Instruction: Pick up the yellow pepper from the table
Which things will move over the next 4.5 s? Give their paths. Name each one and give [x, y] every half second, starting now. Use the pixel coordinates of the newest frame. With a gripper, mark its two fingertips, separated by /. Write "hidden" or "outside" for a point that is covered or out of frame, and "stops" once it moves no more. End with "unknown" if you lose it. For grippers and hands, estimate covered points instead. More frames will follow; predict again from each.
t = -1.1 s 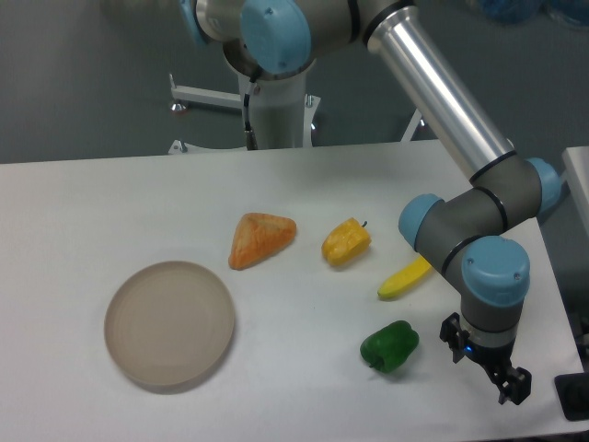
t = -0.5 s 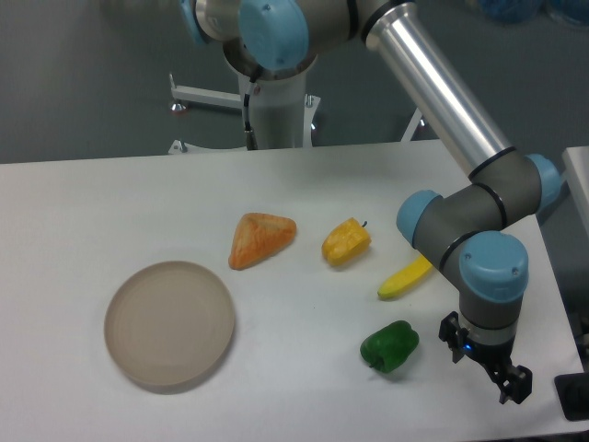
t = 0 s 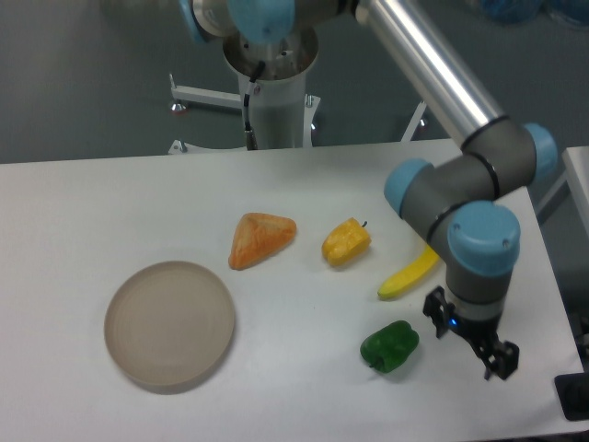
yellow pepper: [346, 243] [346, 243] [346, 243] [346, 243] [346, 243] [346, 243] [346, 243] [348, 244] [361, 257] [381, 283]
gripper: [491, 376]/[446, 338] [454, 313]/[411, 278] [392, 274]/[358, 237] [360, 262]/[331, 226] [365, 255]/[337, 220] [361, 252]/[334, 218] [358, 250]/[331, 215] [358, 245]/[340, 223] [371, 252]/[353, 232] [399, 287]/[378, 267]

